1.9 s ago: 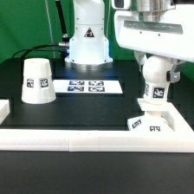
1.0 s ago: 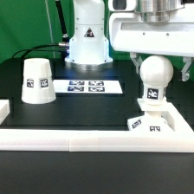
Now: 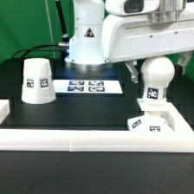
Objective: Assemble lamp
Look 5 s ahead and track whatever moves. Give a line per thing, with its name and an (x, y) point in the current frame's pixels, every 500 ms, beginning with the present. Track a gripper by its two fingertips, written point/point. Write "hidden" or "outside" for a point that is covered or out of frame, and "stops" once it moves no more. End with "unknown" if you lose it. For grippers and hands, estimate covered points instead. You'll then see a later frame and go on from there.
gripper: (141, 80)/(175, 74) (145, 82)/(170, 73) (147, 83)/(164, 73) (149, 82)/(160, 74) (145, 82)/(162, 74) (141, 80)/(167, 76) (140, 79)/(170, 77) (140, 78)/(172, 79) (146, 76)/(173, 81) (155, 74)/(172, 82) (153, 74)/(175, 83)

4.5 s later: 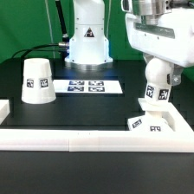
white light bulb: (159, 80) (158, 80) (156, 81) (155, 81) (155, 81) (155, 81) (155, 81) (155, 81) (154, 81) (155, 81) (156, 81)
gripper: (155, 74)/(172, 82) (153, 74)/(175, 83) (146, 75)/(180, 79) (139, 78)/(178, 76) (142, 79)/(175, 73) (144, 81)/(170, 72) (150, 82)/(161, 72) (154, 82)/(156, 72) (152, 81)/(156, 73) (146, 80)/(163, 74) (142, 79)/(169, 75)

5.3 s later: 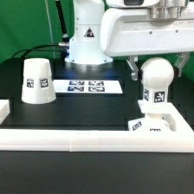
gripper: (141, 78)/(171, 76) (140, 76)/(173, 78) (144, 75)/(173, 79) (151, 73)/(172, 80) (151, 73)/(175, 81) (146, 75)/(181, 79) (140, 77)/(179, 77) (140, 79)/(175, 75) (144, 80)/(171, 73) (151, 83)/(164, 74) (156, 84)/(159, 74)

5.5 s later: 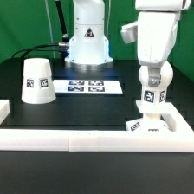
white lamp base: (151, 123) (151, 123) (151, 123) (151, 122) (147, 120) (145, 120) (146, 120) (147, 120) (148, 121) stops
gripper: (155, 83)/(159, 75) (150, 83)/(165, 76) (145, 81)/(170, 77) (142, 80)/(173, 78) (137, 76)/(169, 79) (136, 74)/(173, 80) (141, 72)/(180, 74) (138, 71)/(176, 72) (137, 71)/(175, 72) (119, 69)/(154, 69) (91, 73)/(125, 73)

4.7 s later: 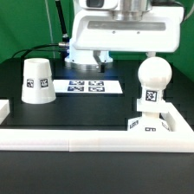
gripper: (105, 71)/(139, 72) (92, 73)/(126, 73) (89, 71)/(122, 72) (64, 62)/(95, 63) (60, 62)/(90, 62) (57, 61)/(87, 61) (47, 54)/(75, 54) (39, 57)/(68, 57) (38, 62)/(66, 62) (39, 69)/(66, 69) (47, 71)/(58, 71)

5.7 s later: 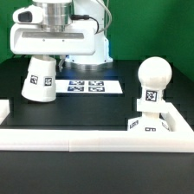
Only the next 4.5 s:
white lamp shade: (41, 79) (63, 74) (80, 68) (89, 63) (101, 55) (117, 39) (122, 30) (137, 33) (153, 37) (159, 47)
gripper: (53, 71)/(54, 71) (76, 64)/(78, 64) (100, 55)/(102, 55) (101, 55)/(103, 55) (118, 44)/(120, 44) (140, 16)/(142, 16) (140, 16)/(143, 16) (156, 9)/(159, 9) (178, 12)/(180, 12) (178, 36)/(181, 35)

